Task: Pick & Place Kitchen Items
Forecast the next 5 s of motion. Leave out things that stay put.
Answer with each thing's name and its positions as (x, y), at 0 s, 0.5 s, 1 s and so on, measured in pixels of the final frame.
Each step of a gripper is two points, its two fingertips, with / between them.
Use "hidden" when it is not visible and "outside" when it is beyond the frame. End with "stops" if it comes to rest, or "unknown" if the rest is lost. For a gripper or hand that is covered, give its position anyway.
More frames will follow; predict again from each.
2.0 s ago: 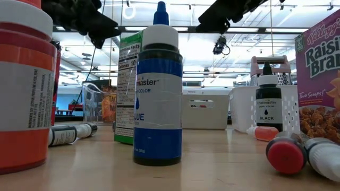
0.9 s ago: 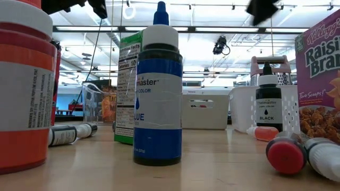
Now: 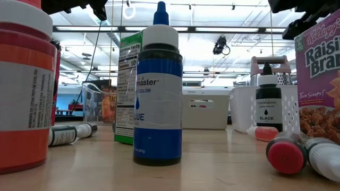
spice jar with dark label: hidden hidden hidden hidden hidden hidden hidden hidden (272, 42) (213, 33) (190, 67)
robot's left gripper: outside outside outside outside outside outside outside outside outside (130, 1)/outside (168, 29)/(170, 23)
robot's right gripper: outside/(316, 59) outside/(327, 62) outside/(337, 73) outside outside outside/(334, 87) (336, 73)/(299, 84) (338, 67)/(304, 81) outside/(272, 25) (202, 20)/(197, 28) (195, 53)/(190, 57)

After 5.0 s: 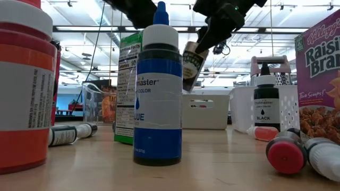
spice jar with dark label: (190, 67) (190, 68) (190, 65) (188, 60) (186, 56) (185, 55) (176, 41) (141, 25) hidden hidden hidden
robot's left gripper: (168, 29)/(170, 23) (182, 54)/(184, 47) (184, 60)/(186, 55) (186, 57)/(188, 50) (189, 53)/(191, 46) (188, 55)/(190, 48) (176, 40)/(179, 31) (142, 27)/(146, 19) (130, 66)/(138, 62) (130, 85)/(140, 82) (131, 101)/(142, 101)
robot's right gripper: (195, 53)/(190, 57) (196, 54)/(190, 57) (192, 47)/(186, 51) (188, 43)/(183, 48) (183, 37)/(178, 42) (186, 40)/(180, 45) (202, 15)/(199, 24) (207, 11)/(204, 23) (199, 19)/(196, 30) (194, 20)/(192, 30) (195, 21)/(192, 30)

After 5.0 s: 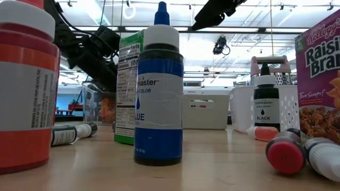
robot's left gripper: (131, 101)/(142, 101) (136, 84)/(147, 83) (140, 16)/(141, 5) outside outside outside outside outside outside outside outside

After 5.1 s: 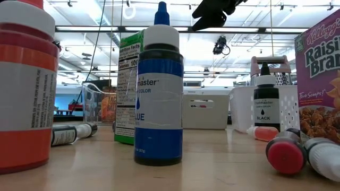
orange spice bottle: hidden (72, 54) (112, 59) (112, 96) (112, 106) stops
robot's left gripper: (17, 67)/(8, 59) (79, 48)/(81, 46) (112, 54)/(119, 50) (107, 94)/(117, 94) (110, 99)/(120, 100) (116, 91)/(127, 93) (119, 64)/(130, 65) (144, 30)/(151, 24) (153, 22)/(155, 11) (154, 11)/(158, 1) (154, 12)/(158, 3)
robot's right gripper: (193, 17)/(192, 30) (190, 38)/(189, 46) (184, 43)/(189, 48) (184, 43)/(189, 48) (185, 44)/(190, 49) (185, 44)/(190, 49) (184, 42)/(189, 50) (193, 20)/(185, 38) outside/(179, 5) (184, 10)/(167, 29) (162, 36)/(144, 50)

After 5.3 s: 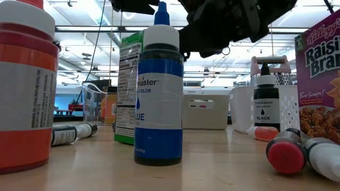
green Apple Jacks cereal box: (140, 87) (140, 84) (174, 56) (221, 54) (254, 87) (248, 102) stops
robot's left gripper: (154, 11)/(158, 3) (154, 11)/(159, 3) (153, 12)/(158, 4) (151, 16)/(156, 9) (150, 17)/(156, 10) (151, 16)/(157, 8) (151, 17)/(157, 9) (151, 17)/(157, 9) (150, 17)/(157, 10) (151, 21)/(158, 17) (151, 26)/(159, 23)
robot's right gripper: (163, 46)/(147, 57) (159, 55)/(149, 61) (166, 34)/(165, 38) (232, 25)/(232, 29) (249, 71)/(250, 72) (243, 88)/(243, 88) (236, 77)/(237, 78) (239, 28)/(237, 39) outside/(306, 22) outside outside

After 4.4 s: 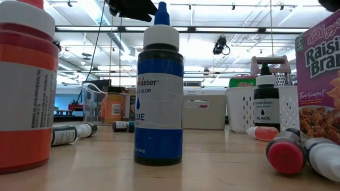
red cereal box: hidden hidden hidden hidden hidden hidden (325, 34) (306, 48) (293, 80) (289, 99) (288, 102)
robot's left gripper: (151, 19)/(158, 14) (151, 26)/(159, 23) (151, 26)/(158, 24) (151, 28)/(158, 26) (151, 28)/(158, 26) (151, 27)/(158, 26) (150, 30)/(159, 29) (150, 33)/(159, 31) (150, 33)/(159, 31) stops
robot's right gripper: outside outside outside outside outside outside outside (330, 20)/(327, 24) (313, 64)/(309, 66) (305, 83)/(299, 85) (309, 83)/(299, 85)

